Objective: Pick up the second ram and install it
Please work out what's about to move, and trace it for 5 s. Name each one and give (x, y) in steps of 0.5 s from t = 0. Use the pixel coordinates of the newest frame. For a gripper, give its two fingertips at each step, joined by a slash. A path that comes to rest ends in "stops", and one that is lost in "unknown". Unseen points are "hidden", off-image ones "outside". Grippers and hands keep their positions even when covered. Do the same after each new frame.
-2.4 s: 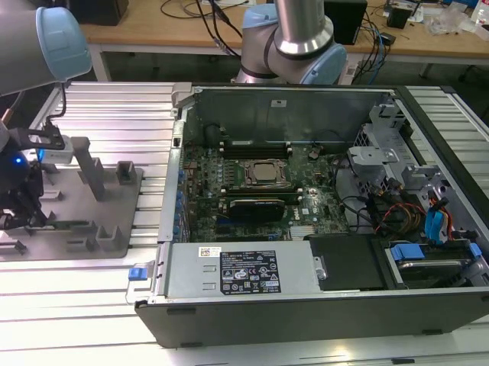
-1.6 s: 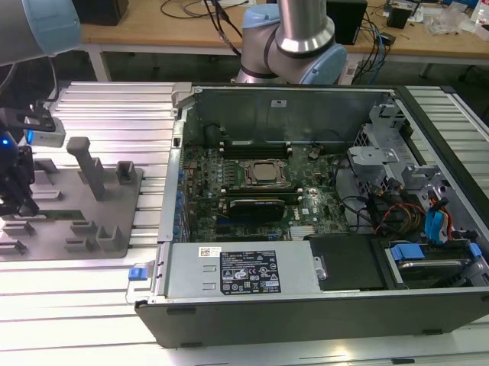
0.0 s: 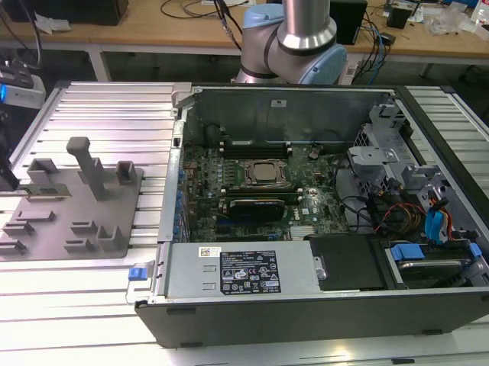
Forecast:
green RAM stick: (23, 191) (14, 178) (6, 165) (1, 152) (0, 144) (0, 138) (0, 136) (7, 136) (21, 136) (49, 136) (73, 136)
gripper: (18, 198)/(18, 198) (10, 188)/(10, 188) (0, 175)/(0, 175) outside outside outside outside (5, 148)/(5, 148) (23, 148)/(23, 148) (52, 148)/(52, 148) (74, 148)/(74, 148)

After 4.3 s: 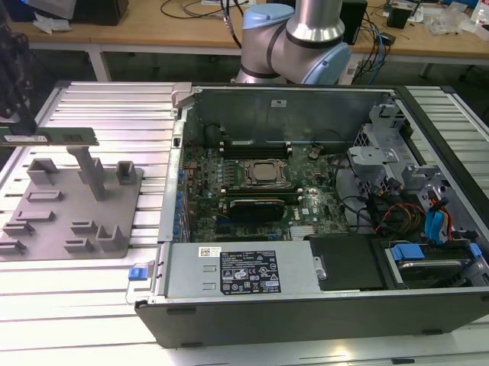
green RAM stick: (39, 136) (63, 136) (92, 137) (124, 137) (153, 137) (181, 138) (209, 138) (229, 140) (249, 142) (269, 144) (282, 147)
gripper: (42, 148)/(42, 148) (64, 148)/(64, 148) (87, 148)/(87, 148) (123, 148)/(123, 148) (140, 148)/(140, 148) (170, 148)/(170, 148) (200, 148)/(200, 148) (227, 148)/(227, 148) (244, 148)/(244, 148) (265, 148)/(265, 148) (272, 155)/(272, 155)

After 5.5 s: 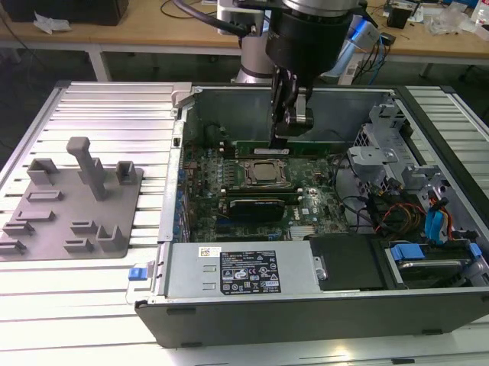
green RAM stick: (283, 149) (284, 151) (284, 152) (283, 154) (280, 154) (278, 153) (275, 152) (273, 154) (272, 156) stops
gripper: (273, 158)/(273, 158) (274, 159)/(274, 159) (274, 159)/(274, 159) (273, 162)/(273, 162) (271, 161)/(271, 161) (269, 160)/(269, 160) (266, 159)/(266, 159) (264, 160)/(264, 160) (262, 163)/(262, 163) stops

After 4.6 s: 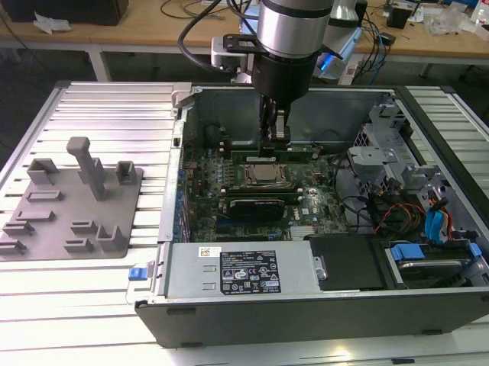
green RAM stick: (271, 157) (271, 158) (271, 158) (271, 157) (270, 160) (269, 164) (269, 167) (267, 172) (267, 175) (266, 178) (265, 181)
gripper: (262, 164)/(262, 164) (262, 164)/(262, 164) (262, 164)/(262, 164) (262, 164)/(262, 164) (261, 165)/(261, 165) (260, 170)/(260, 170) (259, 174)/(259, 174) (259, 178)/(259, 178) (258, 181)/(258, 181) (258, 184)/(258, 184) (256, 186)/(256, 186)

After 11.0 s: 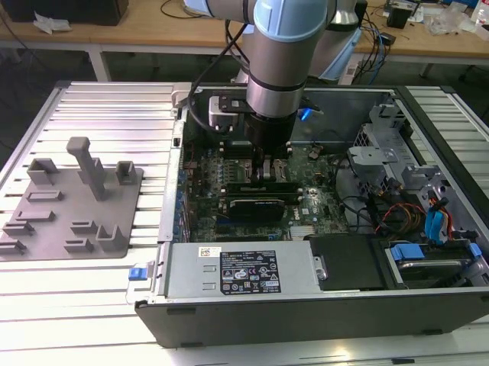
gripper: (253, 194)/(253, 194) (253, 194)/(253, 194) (253, 196)/(253, 196) (253, 196)/(253, 196) (253, 196)/(253, 196) (253, 192)/(253, 195) (259, 188)/(259, 191) (264, 188)/(265, 191) stops

